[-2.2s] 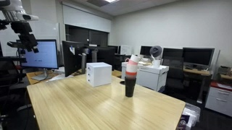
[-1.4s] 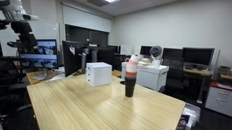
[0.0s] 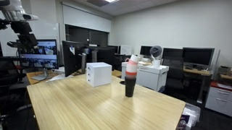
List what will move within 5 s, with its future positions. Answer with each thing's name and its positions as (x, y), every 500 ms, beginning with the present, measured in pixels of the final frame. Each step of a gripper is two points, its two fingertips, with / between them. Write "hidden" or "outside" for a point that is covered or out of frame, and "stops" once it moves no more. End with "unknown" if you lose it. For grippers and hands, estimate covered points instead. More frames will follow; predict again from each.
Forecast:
gripper: (37, 52)/(31, 52) (37, 52)/(31, 52) (37, 52)/(31, 52) (40, 53)/(34, 52) (51, 52)/(47, 51) (62, 47)/(60, 46) (74, 43)/(74, 42) (85, 39)/(87, 38) (97, 39)/(100, 38) (103, 41)/(109, 41) (112, 44)/(119, 43)

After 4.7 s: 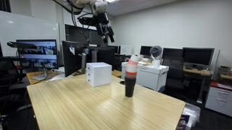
white mug: (134, 60) (134, 60) (134, 60) (135, 60) (135, 60) (135, 61) (135, 61) (134, 57) (133, 52) (128, 46) (119, 52)
pink mug: (132, 65) (132, 65) (132, 65) (132, 65) (132, 65) (132, 65) (132, 65) (132, 61) (130, 57) (125, 51) (116, 57)
gripper: (107, 43)/(113, 42) (116, 46)/(123, 45) (125, 51)/(132, 50) (132, 54)/(137, 52) (132, 56)/(137, 55) (133, 57)/(138, 57) (135, 58)/(139, 57) (136, 56)/(139, 56) (133, 48)/(136, 49) (127, 42)/(130, 43) (119, 46)/(122, 46)

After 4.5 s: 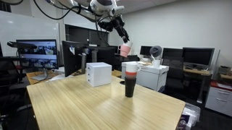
white mug: (128, 46) (118, 53) (109, 60) (101, 69) (100, 76) (101, 81) (102, 85) stops
pink mug: (125, 51) (116, 58) (106, 64) (99, 74) (97, 82) (100, 88) (100, 92) stops
gripper: (127, 42)/(130, 43) (119, 47)/(121, 47) (108, 56)/(111, 56) (100, 66)/(103, 65) (98, 74)/(102, 72) (99, 79)/(104, 77) (100, 86)/(104, 82) (98, 86)/(104, 81) stops

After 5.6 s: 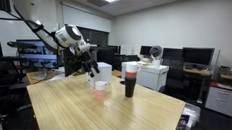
gripper: (94, 77)/(99, 73) (82, 76)/(86, 72) (82, 65)/(84, 64) (93, 59)/(93, 59) (105, 59)/(105, 58) (112, 62)/(112, 61) (113, 62)/(112, 60) (120, 60)/(119, 58) (129, 58)/(128, 57) (134, 61)/(134, 60) (135, 63)/(135, 62)

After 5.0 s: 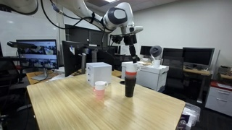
gripper: (135, 63)/(135, 62) (135, 62)/(134, 61) (133, 64)/(133, 62) (133, 65)/(132, 63) (133, 65)/(133, 64) (133, 65)/(133, 64) (132, 67)/(133, 66) (132, 69)/(132, 68) stops

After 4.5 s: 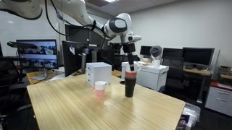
white mug: (132, 68) (131, 68) (131, 67) (131, 66) (132, 64) (131, 62) (131, 59) (130, 57) (128, 55) (126, 52) (125, 52)
red cup: (131, 77) (131, 76) (131, 76) (131, 75) (132, 73) (131, 70) (131, 67) (130, 64) (128, 62) (127, 60) (125, 59)
gripper: (133, 71)/(133, 69) (133, 71)/(133, 69) (133, 71)/(133, 70) (133, 69)/(133, 68) (134, 67)/(134, 66) (134, 64)/(134, 63) (134, 61)/(134, 60) (132, 56)/(132, 56) (132, 53)/(131, 53) (129, 52)/(128, 52) (128, 53)/(126, 53)

